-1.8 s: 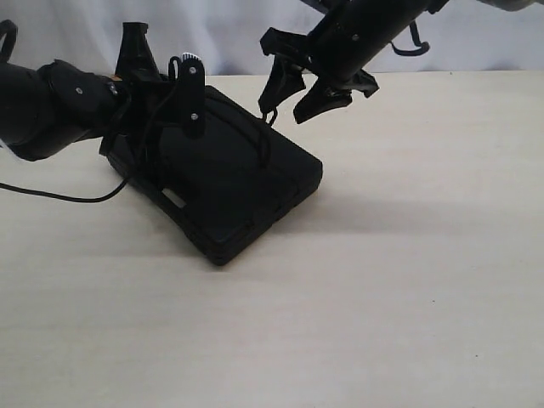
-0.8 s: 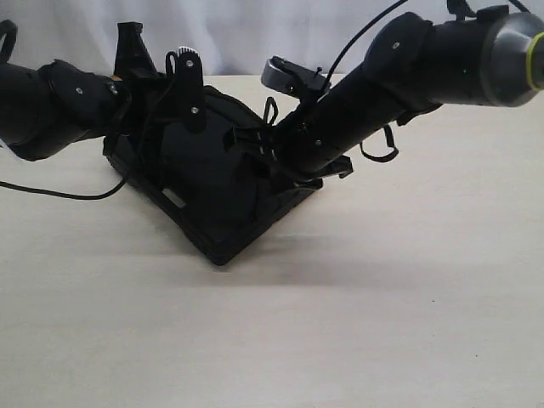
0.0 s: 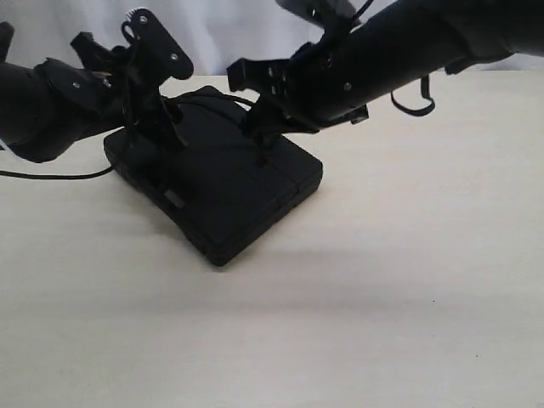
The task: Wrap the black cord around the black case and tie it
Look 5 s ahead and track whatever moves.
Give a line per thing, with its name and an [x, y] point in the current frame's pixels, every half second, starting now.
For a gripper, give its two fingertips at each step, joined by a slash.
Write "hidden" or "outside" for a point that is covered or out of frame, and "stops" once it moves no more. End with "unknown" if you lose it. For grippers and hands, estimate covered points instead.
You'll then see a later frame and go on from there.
black plastic case: [214, 173] [194, 194] [178, 211] [178, 211] [178, 211] [178, 211] [178, 211] [178, 211] [178, 211] [178, 208] [169, 196]
black cord: [223, 123] [244, 137] [262, 149] [263, 150] [267, 151] [278, 153] [290, 156] [291, 156] [290, 157] stops
robot's left gripper: [145, 72]/[178, 109] [65, 98]/[109, 133] [165, 103]/[202, 136] [126, 101]/[145, 114] [182, 119]/[182, 120] [266, 150]/[266, 150] [84, 171]/[84, 171] [91, 184]/[91, 184] [89, 185]/[117, 190] [110, 205]/[134, 209] [88, 173]/[102, 174]
robot's right gripper: [245, 128]/[248, 129] outside outside [296, 18]/[300, 19] [325, 26]/[328, 26] [380, 14]/[384, 14] [443, 34]/[447, 33] [444, 41]/[448, 40] [439, 52]/[443, 50] [433, 63]/[437, 62] [467, 55]/[471, 53]

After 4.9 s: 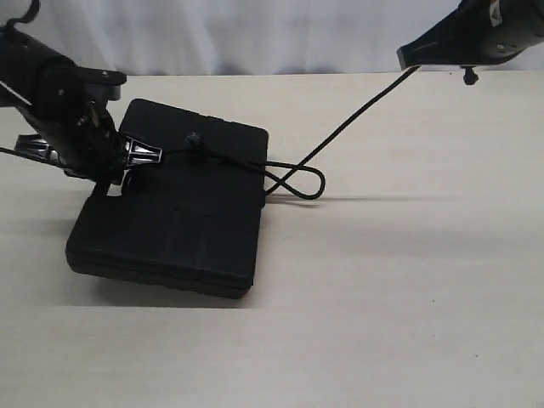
black plastic case: [176, 198] [141, 188] [106, 182] [92, 181] [92, 181] [91, 180] [98, 179] [109, 179] [163, 191] [197, 179] [219, 183]
black cord: [294, 160] [291, 160] [274, 169] [259, 178] [259, 178] [259, 178] [260, 171] [266, 162] [325, 160] [352, 157] [353, 165]
robot's left gripper: [108, 179]/[121, 180] [61, 178]/[75, 175] [30, 170]/[44, 164] [20, 169]/[35, 163] [20, 168]/[35, 163] [18, 166]/[33, 161] [18, 166]/[33, 161] [32, 168]/[47, 162] [81, 187]/[93, 181] [129, 173]/[141, 169] [107, 150]/[133, 144]
robot's right gripper: [450, 50]/[454, 49] outside outside [514, 133]/[517, 133] [273, 146]/[296, 129] [244, 175]/[258, 158] [229, 182]/[247, 160] [249, 146]/[251, 144] [363, 148]/[366, 146] [398, 150]/[401, 149] [412, 164]/[415, 163]

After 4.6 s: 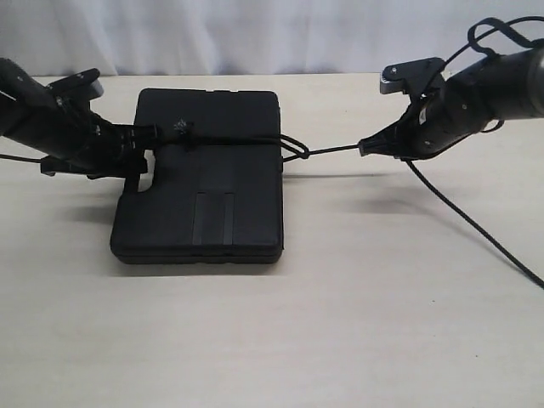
black plastic case: [202, 176] [224, 184] stops
black cord: [355, 156] [353, 167] stops
robot's left gripper: [130, 170]/[142, 167] [106, 148]/[133, 142] [89, 87]/[108, 87] [63, 161]/[63, 161] outside outside outside outside outside stops
robot's right gripper: [399, 153]/[403, 152] [413, 164]/[416, 164] [395, 164]/[431, 162] [472, 197]/[478, 195] [536, 143]/[540, 142] outside outside outside outside outside outside

